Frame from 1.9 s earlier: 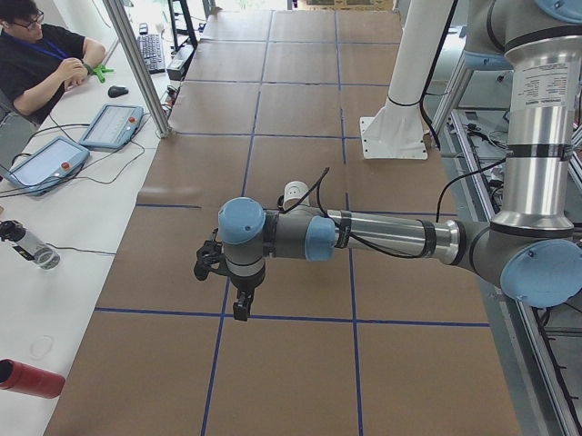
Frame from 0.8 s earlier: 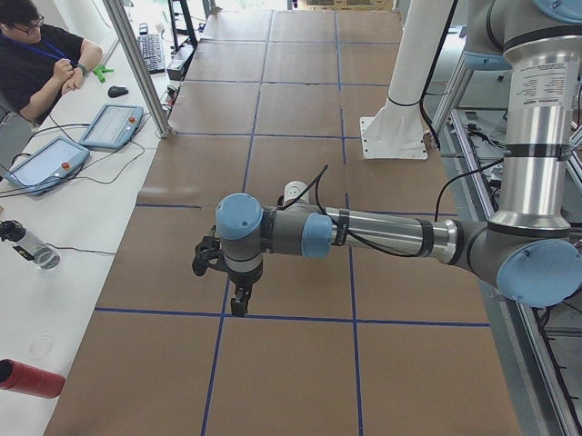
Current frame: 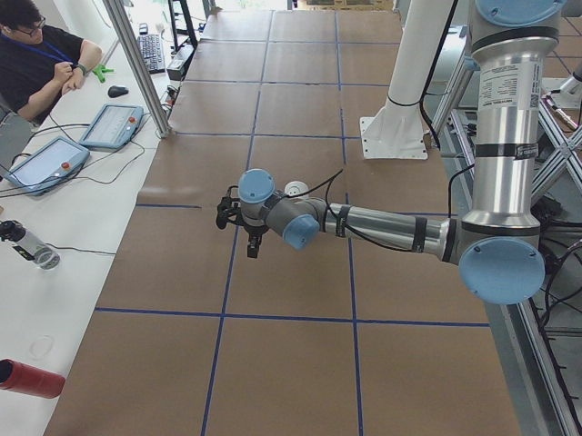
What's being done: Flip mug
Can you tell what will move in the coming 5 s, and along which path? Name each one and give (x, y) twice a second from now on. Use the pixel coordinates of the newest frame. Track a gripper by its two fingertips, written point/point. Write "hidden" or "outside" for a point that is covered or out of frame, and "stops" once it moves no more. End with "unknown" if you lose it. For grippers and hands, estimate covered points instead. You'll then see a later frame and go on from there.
white mug with black handle: (296, 197) (296, 197) (296, 197) (296, 197) (296, 197) (296, 197) (295, 197) (294, 196) (292, 193) (287, 181) hidden
black robot gripper: (252, 257)/(255, 248) (268, 230)/(270, 233) (284, 204)/(285, 217) (296, 184)/(295, 206) (299, 185)/(294, 205) (302, 185)/(293, 204) (303, 185)/(293, 203) (301, 185)/(292, 202) (299, 183)/(291, 201) (293, 173)/(286, 188) (281, 149)/(278, 160)

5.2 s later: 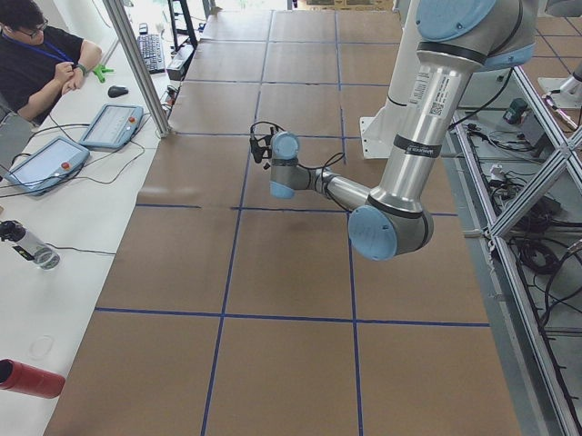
white mug with black handle: hidden hidden (280, 123) (288, 127) stops
black robot gripper: (276, 140)/(276, 150) (277, 127)/(277, 129) (279, 116)/(280, 110) (286, 120)/(288, 115) (288, 123)/(291, 117) (289, 122)/(293, 117) (290, 120)/(294, 115) (286, 122)/(291, 117) (260, 150)/(264, 144) (236, 203)/(241, 195) (226, 251)/(231, 242)

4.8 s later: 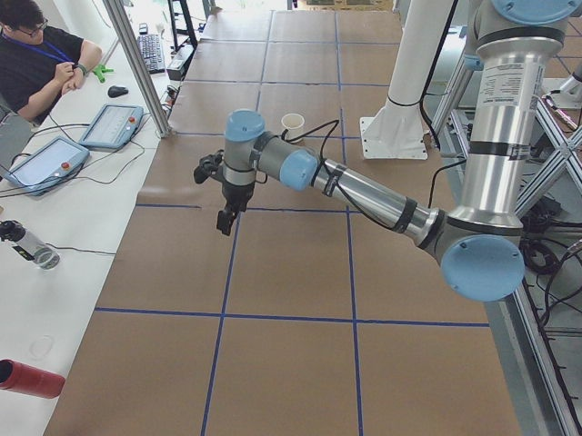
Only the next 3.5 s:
black robot gripper: (223, 234)/(228, 226) (230, 270)/(234, 261) (237, 306)/(240, 295) (242, 331)/(244, 320) (240, 327)/(243, 316) (239, 323)/(243, 312) stops

